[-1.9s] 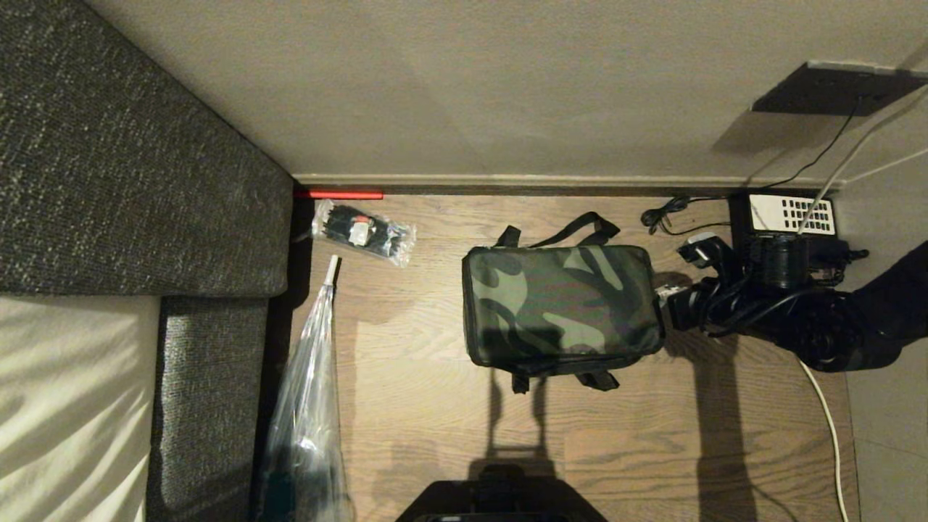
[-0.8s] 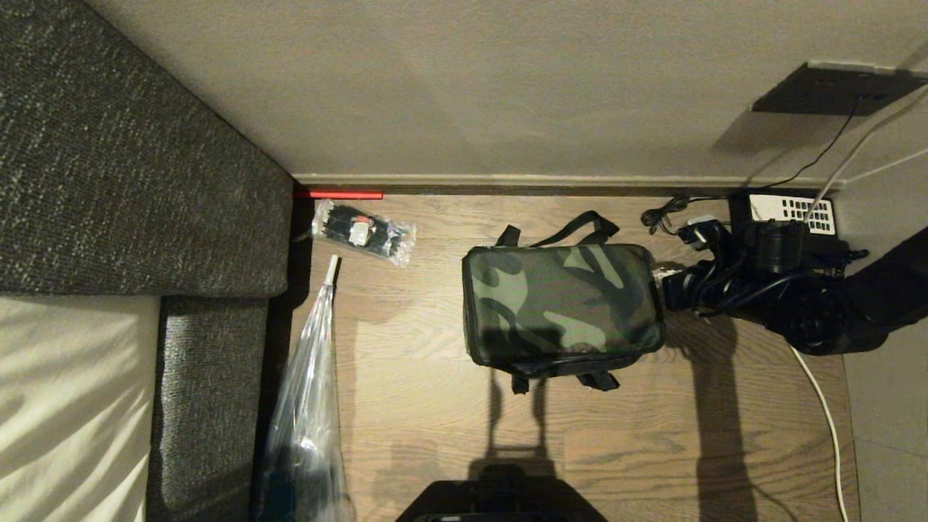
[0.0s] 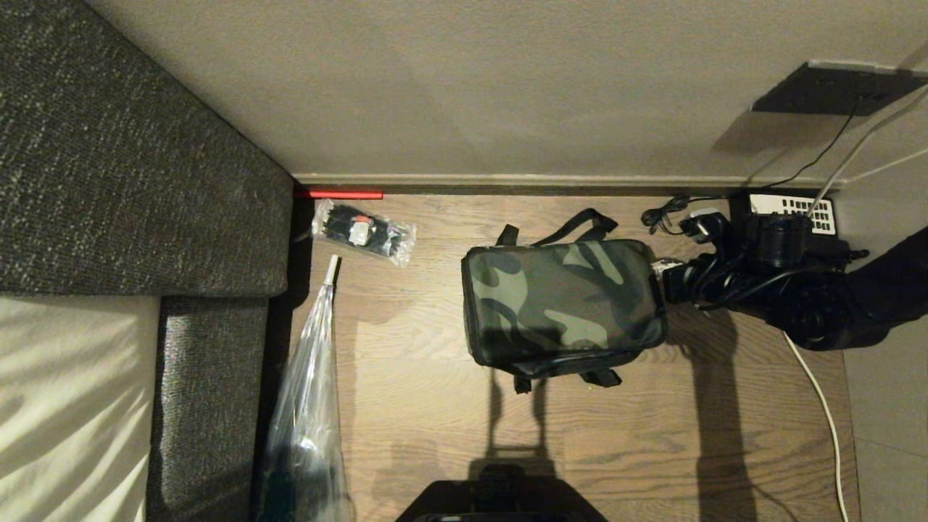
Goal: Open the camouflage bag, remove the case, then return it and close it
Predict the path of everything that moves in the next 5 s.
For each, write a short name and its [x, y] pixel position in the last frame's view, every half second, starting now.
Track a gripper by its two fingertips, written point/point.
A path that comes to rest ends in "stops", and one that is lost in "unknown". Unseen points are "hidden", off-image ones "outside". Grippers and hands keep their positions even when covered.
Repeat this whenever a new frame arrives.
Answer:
camouflage bag with red lining: [564, 306] [564, 306] [566, 304] [560, 304] [555, 304] [545, 308] [534, 315] [542, 313] stops
robot's right gripper: [657, 267]/[658, 266] [657, 268]/[658, 267] [657, 255]/[658, 254] [649, 244]/[651, 243] [643, 267]/[645, 267] [627, 303]/[629, 303] [615, 319]/[616, 319] [640, 305]/[642, 305] [660, 292]/[662, 291] [656, 276]/[658, 276] [647, 271]/[649, 270]

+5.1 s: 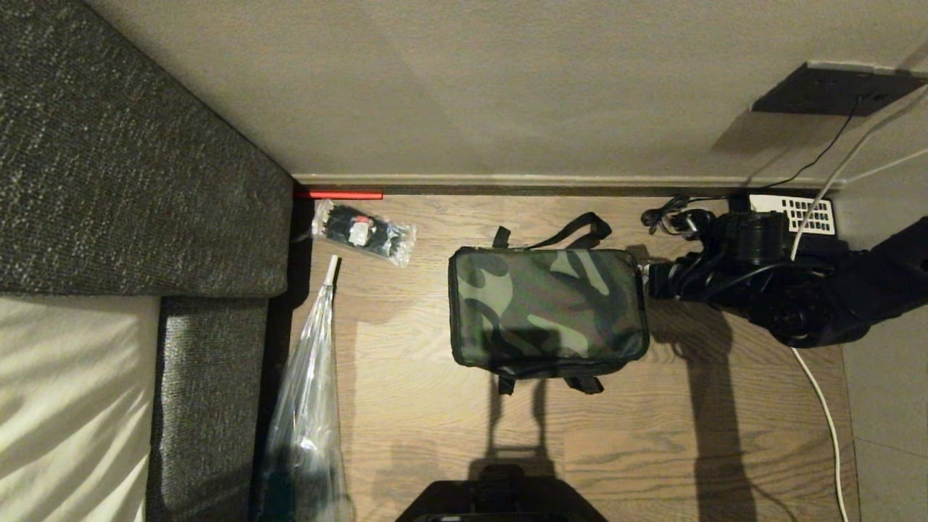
robot's right gripper: [645, 268]/[647, 268] [639, 260]/[641, 259] [640, 254]/[641, 253] [629, 281]/[659, 276] [648, 310]/[686, 310] [623, 314]/[655, 332] [602, 303]/[640, 318] [591, 314]/[629, 329] [580, 283]/[614, 315] [585, 246]/[615, 288] [599, 207]/[625, 250]

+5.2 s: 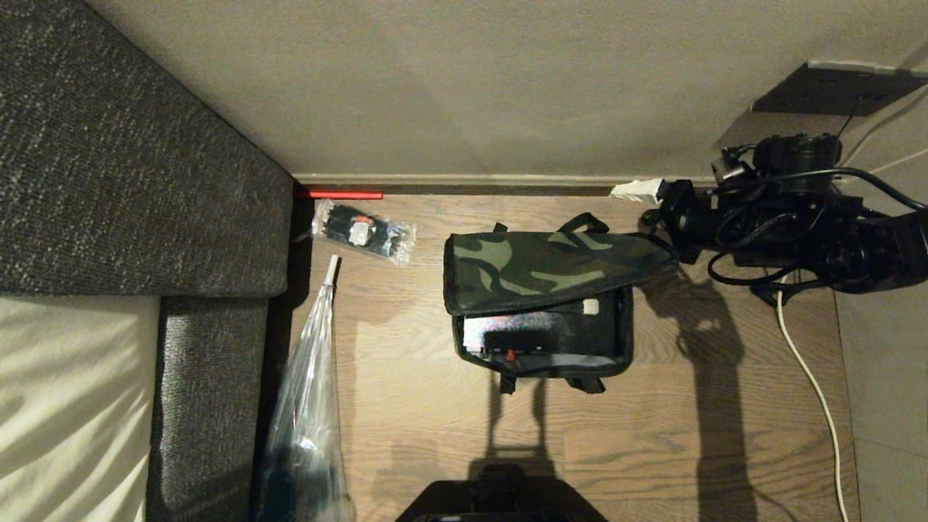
camouflage bag with red lining: [547, 297] [545, 278] [544, 260] [544, 260] [544, 260] [544, 260] [544, 260] [544, 260] [544, 260] [544, 260] [540, 275]
robot's right gripper: [609, 193]/[634, 238] [629, 161]/[649, 206] [634, 158]/[655, 200] [655, 225]/[667, 239] [788, 389]/[789, 389] outside outside stops

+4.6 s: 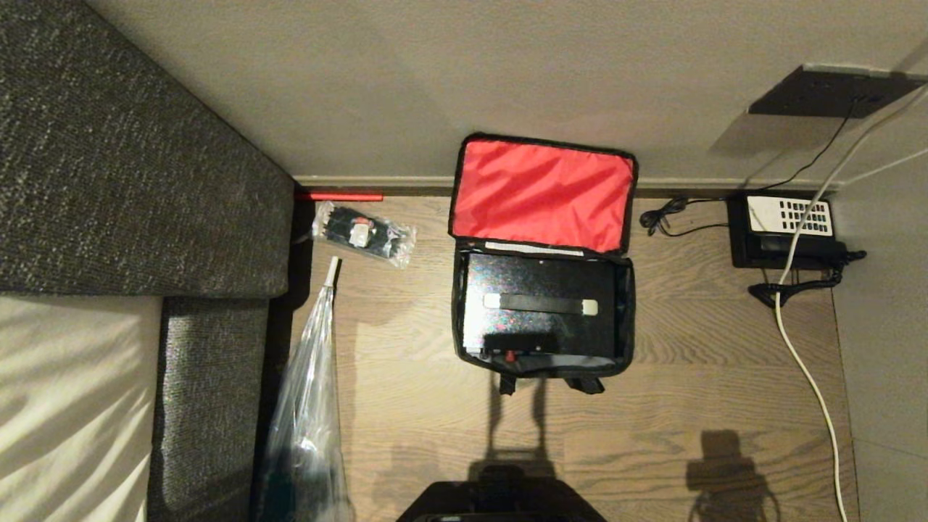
camouflage bag with red lining: [544, 260] [539, 278] [534, 299] [531, 313] [529, 306] [527, 295] stops
robot's right gripper: outside outside outside outside outside outside outside outside outside outside [835, 384]/[837, 383]

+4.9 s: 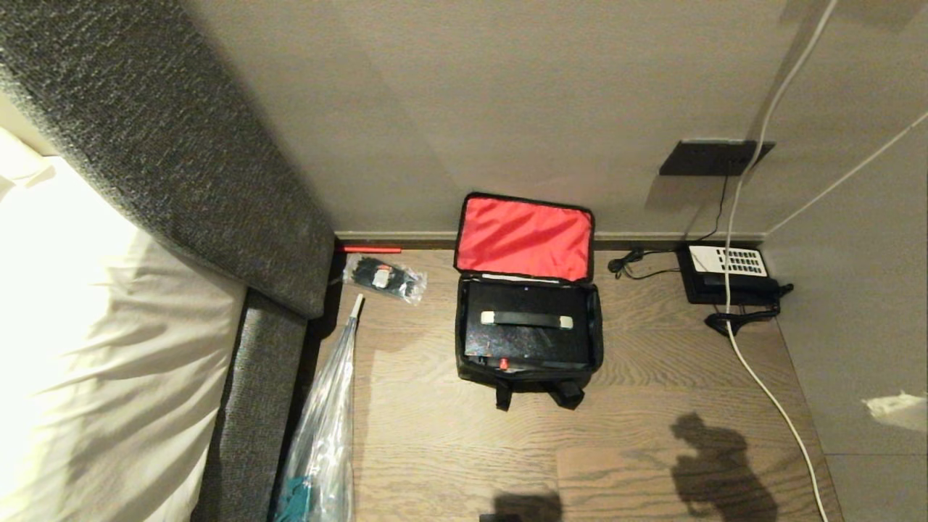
robot's right gripper: [861, 401]/[863, 400] [670, 313]/[671, 313] [599, 327]/[630, 318] [586, 334]/[622, 302] [555, 340]/[587, 297] [550, 351]/[587, 307] [559, 367]/[609, 325] stops

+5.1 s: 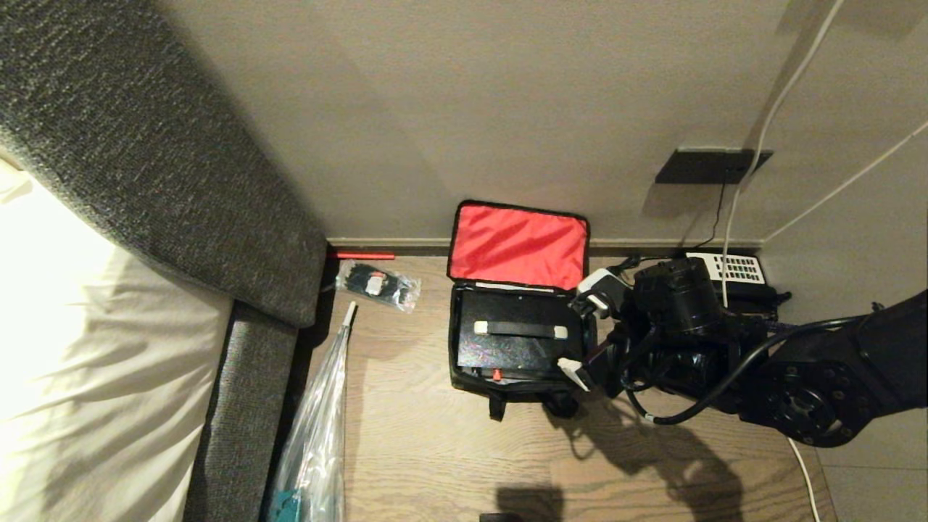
camouflage bag with red lining: [521, 303] [523, 285] [527, 267] stops
robot's right gripper: [561, 364]/[611, 320] [561, 365]/[611, 321] [560, 367]/[610, 322] [562, 356]/[610, 310] [532, 349]/[571, 301] [538, 341]/[569, 291] [531, 331]/[557, 280] [522, 322]/[546, 274] [531, 315]/[548, 267] stops

